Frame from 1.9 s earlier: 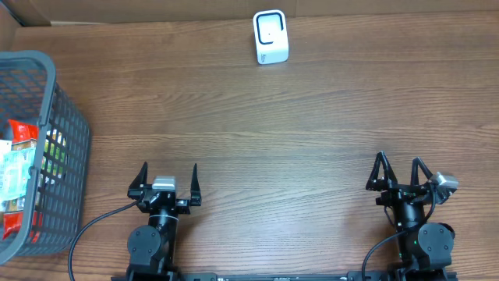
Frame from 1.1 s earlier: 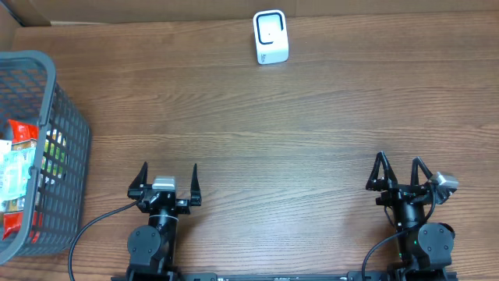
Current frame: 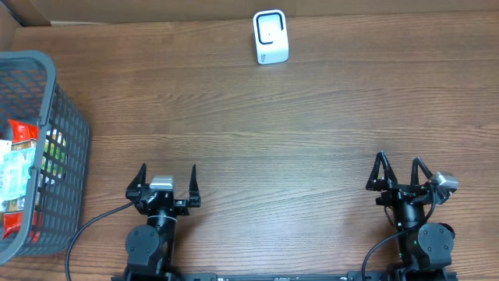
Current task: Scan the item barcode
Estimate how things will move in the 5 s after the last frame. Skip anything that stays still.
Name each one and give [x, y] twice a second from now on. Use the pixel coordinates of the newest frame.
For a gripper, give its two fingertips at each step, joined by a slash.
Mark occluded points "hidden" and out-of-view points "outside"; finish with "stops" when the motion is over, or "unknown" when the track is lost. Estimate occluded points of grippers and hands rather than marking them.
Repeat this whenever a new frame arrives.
robot's left gripper: [148, 165]/[191, 167] [141, 147]/[187, 150] [145, 97]/[195, 109] [192, 104]/[231, 129] [195, 106]/[233, 126] [131, 77]/[180, 73] outside/[8, 65] outside outside outside outside/[24, 127]

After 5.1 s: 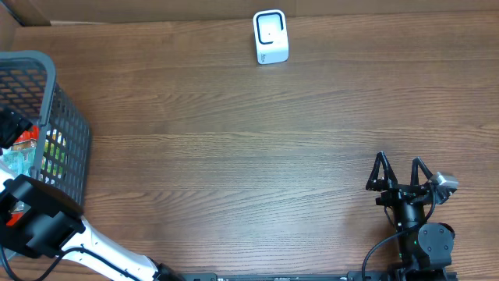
teal wipes packet: [16, 173] [16, 173] [16, 173] [16, 173] [16, 173] [16, 171] [14, 132] [10, 82] [40, 42] [176, 51] [220, 111]
robot's left gripper: [2, 162]/[29, 132] outside/[26, 160] outside/[21, 157] outside/[30, 168] outside/[27, 166] [12, 180]/[26, 171] [22, 169]/[23, 168] outside [40, 25]/[41, 24] [197, 62]/[198, 62] [228, 115]/[229, 115]

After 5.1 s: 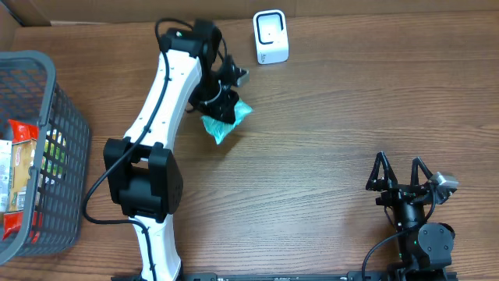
teal wipes packet: [226, 119] [232, 154] [235, 160] [235, 160] [235, 160] [237, 158] [245, 153] stops
robot's left gripper: [228, 120]/[229, 121] [218, 118]/[234, 126] [226, 118]/[226, 118] [246, 126]/[246, 126] [237, 149]/[237, 149] [238, 157]/[238, 157] [246, 153]/[251, 154] [247, 127]/[261, 131] [131, 55]/[159, 49] outside/[2, 96] outside/[14, 129]

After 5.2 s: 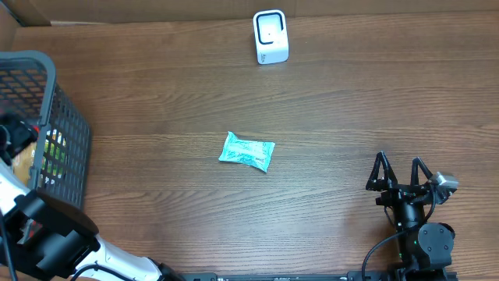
teal wipes packet: [247, 152] [247, 152] [247, 152] [247, 152] [247, 152] [247, 152] [247, 152] [249, 153] [259, 155] stops
green and yellow snack pouch: [52, 155] [52, 155] [52, 154] [34, 136] hidden [97, 44] [166, 100] [220, 145] [220, 150] stops
robot's left gripper: [12, 162]/[38, 141] [30, 170]/[59, 153] [44, 176]/[66, 163] [55, 167]/[55, 167] outside [110, 64]/[111, 64] [210, 121]/[210, 121] [212, 156]/[217, 156] [206, 154]/[221, 153] [168, 81]/[195, 76] [19, 90]/[44, 66]

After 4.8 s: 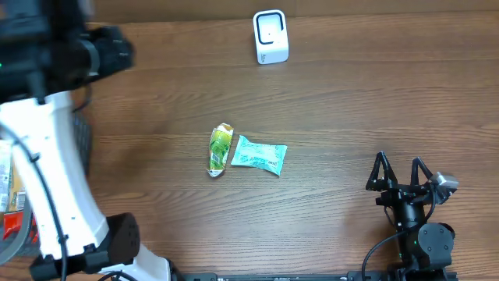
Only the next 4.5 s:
long pasta pack with red ends: [22, 180] [22, 180] [22, 180] [22, 180] [22, 180] [21, 180] [17, 176] [7, 141] [3, 123] [33, 94]
robot's left gripper: [90, 65]/[121, 50] outside outside outside/[10, 173] outside/[17, 174] [20, 182]/[40, 172] [31, 171]/[33, 170] outside outside [0, 49]/[4, 48]

